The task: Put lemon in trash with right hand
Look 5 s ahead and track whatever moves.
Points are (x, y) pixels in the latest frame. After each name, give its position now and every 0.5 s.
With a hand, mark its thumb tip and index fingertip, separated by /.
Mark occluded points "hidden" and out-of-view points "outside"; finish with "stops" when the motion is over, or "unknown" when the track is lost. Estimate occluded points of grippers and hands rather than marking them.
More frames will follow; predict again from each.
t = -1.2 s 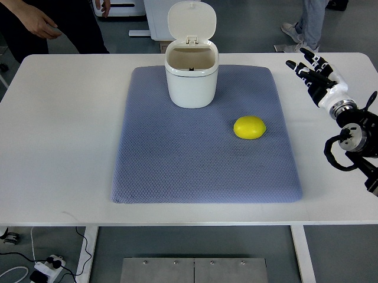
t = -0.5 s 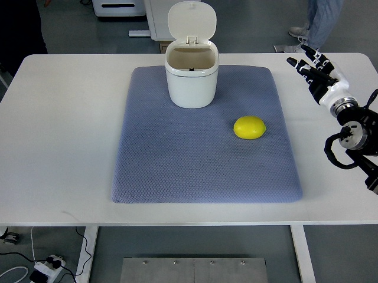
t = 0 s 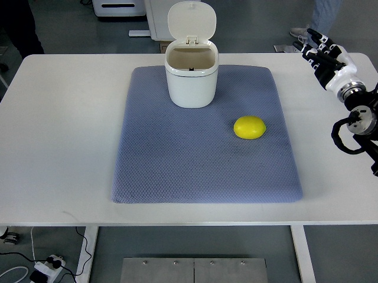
black and white robot hand: (294, 43)/(308, 30) (295, 29)/(310, 9) (294, 69)/(304, 41) (290, 119)/(293, 84) (271, 135)/(272, 101) (251, 138)/(251, 107) (249, 141)/(248, 111) (250, 141)/(248, 114) (249, 139)/(247, 114) (245, 137)/(242, 114) (245, 132)/(243, 111)

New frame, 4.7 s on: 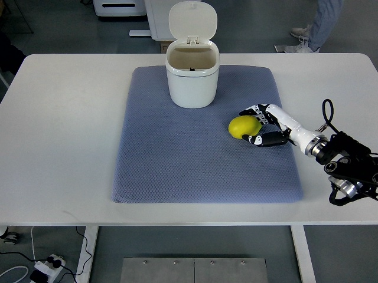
yellow lemon: (245, 127) (250, 121) (284, 84) (284, 55) (246, 44) (212, 44) (199, 45) hidden hidden hidden hidden
black and white robot hand: (243, 137)/(240, 114) (247, 129)/(246, 108) (281, 92)/(281, 69) (280, 63)/(282, 39) (242, 52)/(244, 29) (207, 51)/(210, 29) (193, 51)/(197, 31) (191, 55)/(195, 32) (190, 57)/(196, 28) (201, 60)/(205, 28) (267, 51)/(276, 21)

